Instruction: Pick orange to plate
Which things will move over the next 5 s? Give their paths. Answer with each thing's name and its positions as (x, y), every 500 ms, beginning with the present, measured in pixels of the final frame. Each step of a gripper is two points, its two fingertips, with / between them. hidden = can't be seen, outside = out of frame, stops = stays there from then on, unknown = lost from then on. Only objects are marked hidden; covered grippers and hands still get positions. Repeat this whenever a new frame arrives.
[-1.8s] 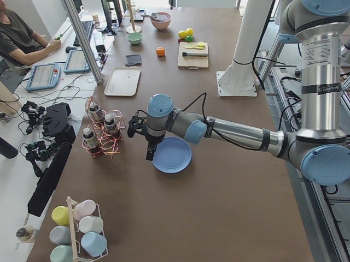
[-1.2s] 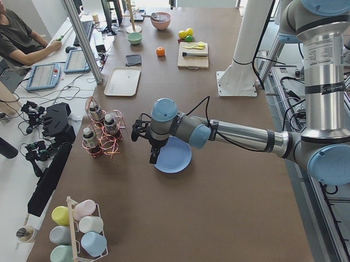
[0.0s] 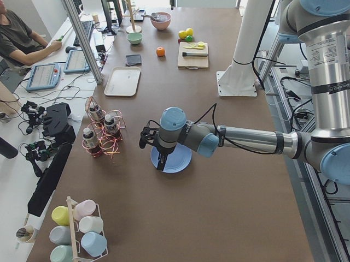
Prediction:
blue plate: (171, 154) (171, 154) (171, 154) (171, 154) (171, 154) (171, 154) (171, 154) (171, 154) (169, 146) (167, 138) (164, 115)
robot's left gripper: (160, 168)/(164, 151) (160, 168)/(164, 151) (160, 168)/(164, 151) (159, 168)/(164, 151) (157, 174)/(162, 157) (149, 178)/(154, 162) (151, 178)/(156, 163) (157, 178)/(161, 167) (162, 174)/(163, 170) (163, 163)/(163, 163) (158, 127)/(158, 127)
robot's right gripper: (172, 10)/(171, 5) (172, 10)/(171, 5) (172, 10)/(171, 5) (172, 11)/(170, 6) (172, 12)/(170, 8) (172, 15)/(170, 10) (172, 15)/(170, 11) (172, 16)/(170, 11) (172, 16)/(170, 11) (169, 16)/(167, 11) (159, 23)/(159, 19)

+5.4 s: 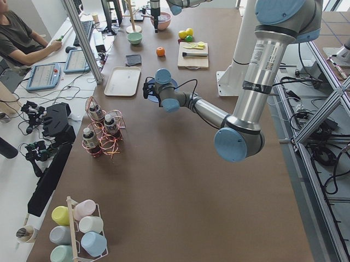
blue plate: (162, 90) (168, 83) (171, 81) stops
orange: (160, 51) (160, 51) (160, 51) (160, 51) (160, 51) (167, 57) hidden hidden hidden hidden (177, 79)
robot's left gripper: (160, 104)/(160, 104) (170, 94)/(170, 93) (173, 91)/(173, 91) (174, 90)/(174, 90) (174, 91)/(174, 89) (171, 95)/(171, 84) (166, 98)/(167, 87) (166, 99)/(167, 88) (166, 99)/(167, 88) (159, 106)/(160, 94) (149, 133)/(154, 119)
robot's right gripper: (156, 33)/(157, 28) (157, 42)/(157, 37) (158, 49)/(157, 44) (160, 53)/(159, 47) (160, 53)/(160, 49) (165, 56)/(165, 51) (175, 73)/(176, 67) (175, 81)/(176, 76) (174, 79)/(176, 73) (165, 52)/(167, 47) (163, 24)/(163, 19)

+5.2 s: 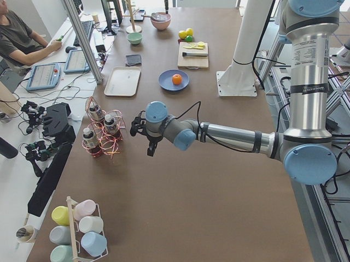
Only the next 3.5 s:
robot's left gripper: (152, 153)/(157, 137) (159, 183)/(163, 165) (161, 189)/(165, 170) (162, 192)/(166, 173) (161, 194)/(165, 174) (161, 195)/(164, 176) (162, 203)/(164, 183) (160, 206)/(161, 186)
robot's right gripper: (167, 14)/(166, 10) (171, 6)/(170, 2) (172, 5)/(170, 1) (172, 5)/(170, 0) (172, 6)/(170, 2) (172, 8)/(171, 3) (171, 10)/(169, 6) (171, 12)/(169, 8)

